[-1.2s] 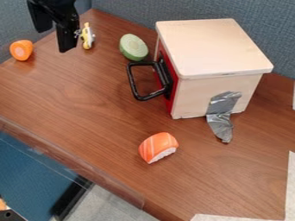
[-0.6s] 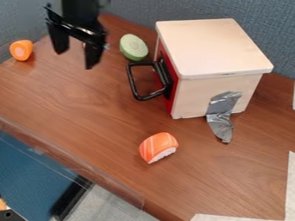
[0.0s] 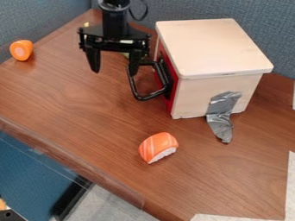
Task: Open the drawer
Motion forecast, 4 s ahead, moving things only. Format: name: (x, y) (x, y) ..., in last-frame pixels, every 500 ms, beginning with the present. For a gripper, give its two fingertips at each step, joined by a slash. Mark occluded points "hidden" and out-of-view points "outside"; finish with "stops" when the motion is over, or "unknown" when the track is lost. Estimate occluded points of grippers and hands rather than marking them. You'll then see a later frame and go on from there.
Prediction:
wooden drawer with red front and black handle: (197, 74) (197, 74) (197, 74) (189, 74) (176, 74) (163, 74) (148, 75) (136, 76) (129, 76)
black robot gripper: (96, 72)/(132, 76) (103, 84)/(137, 84) (107, 91)/(139, 89) (105, 94)/(131, 92) (97, 95)/(116, 94) (90, 96)/(100, 95) (75, 98)/(84, 97) (62, 97)/(71, 96) (51, 93)/(66, 93)

